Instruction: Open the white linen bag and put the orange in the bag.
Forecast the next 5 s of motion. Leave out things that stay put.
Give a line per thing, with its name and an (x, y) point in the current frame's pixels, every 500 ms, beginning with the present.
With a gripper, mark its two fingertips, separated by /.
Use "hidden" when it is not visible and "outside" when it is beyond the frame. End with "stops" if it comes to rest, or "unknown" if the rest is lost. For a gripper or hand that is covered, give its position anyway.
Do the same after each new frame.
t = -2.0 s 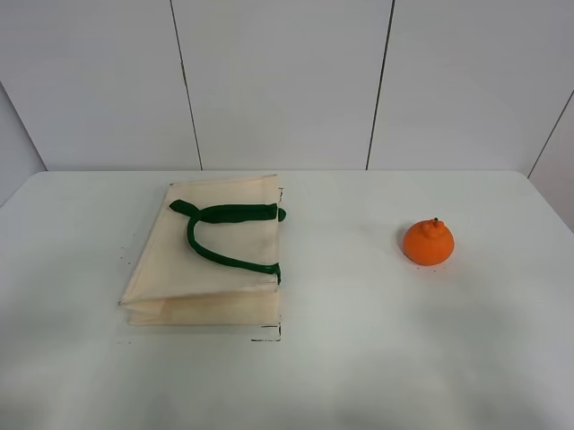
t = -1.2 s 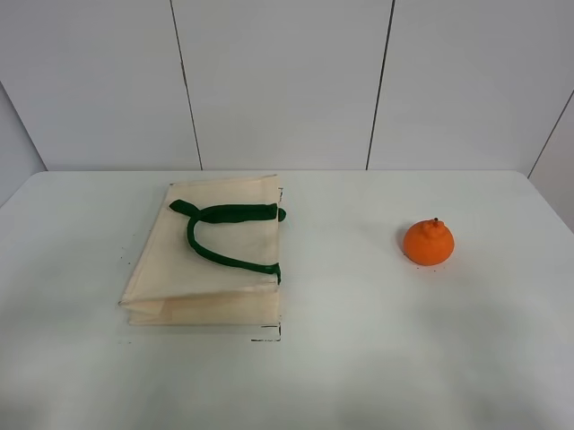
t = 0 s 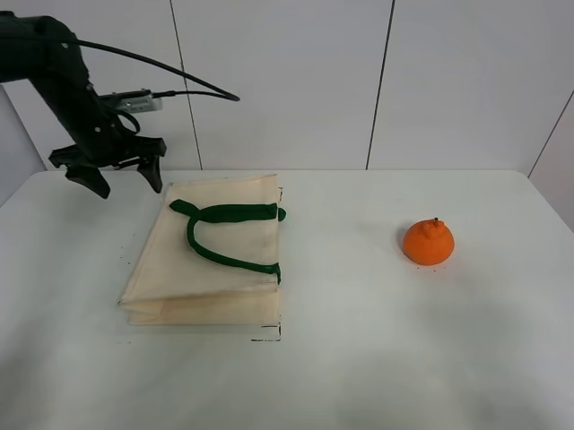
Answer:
white linen bag with green handles: (211, 254) (211, 254) (211, 254) (211, 254) (211, 252) (207, 241) (205, 236) stops
left gripper: (106, 198)/(159, 193) (164, 221)/(212, 211) (173, 248)/(220, 245) (189, 252)/(199, 251) (190, 208)/(197, 207) (172, 109)/(180, 110) (164, 80)/(173, 81) (159, 68)/(168, 69) stops
right gripper: outside outside outside outside outside outside outside (462, 206)/(533, 200) (409, 219)/(464, 215) (405, 235)/(457, 230) (420, 236)/(443, 228)

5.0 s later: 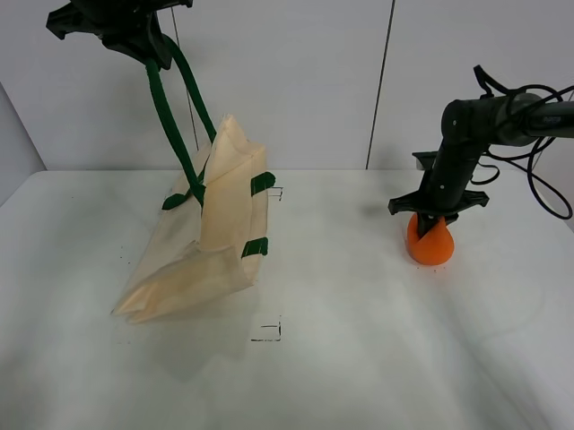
orange: (430, 240) (397, 146) (342, 164) (287, 181) (231, 199) (209, 229) (196, 246) stops
left gripper: (159, 68)/(168, 69) (152, 56)/(161, 56) stops
right gripper: (420, 236)/(443, 228) (389, 142)/(419, 134) (327, 157)/(365, 154) (265, 172)/(311, 173) (204, 186)/(257, 193) (262, 190)/(314, 185) (337, 184)/(389, 175) (402, 172)/(456, 170) (432, 187)/(493, 185) (509, 294)/(559, 289) (570, 383)/(572, 379)

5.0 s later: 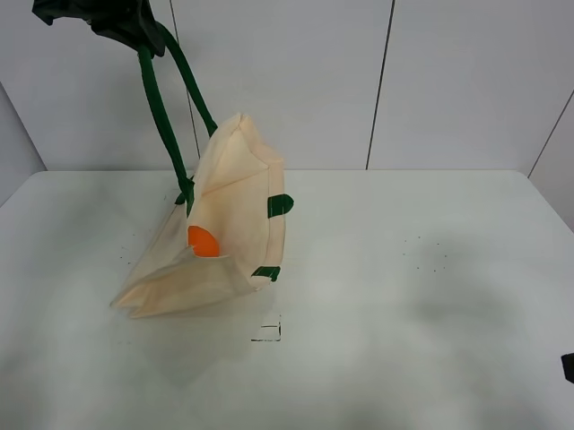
white linen bag with green handles: (213, 230) (213, 230) (213, 230) (214, 240) (214, 248) stops
left gripper: (152, 56)/(162, 56) (152, 56)/(162, 56) (152, 58)/(162, 57) (176, 123)/(201, 120) (196, 183)/(237, 178) (159, 179)/(202, 182) (86, 183)/(131, 179) (64, 209)/(112, 204) outside outside outside

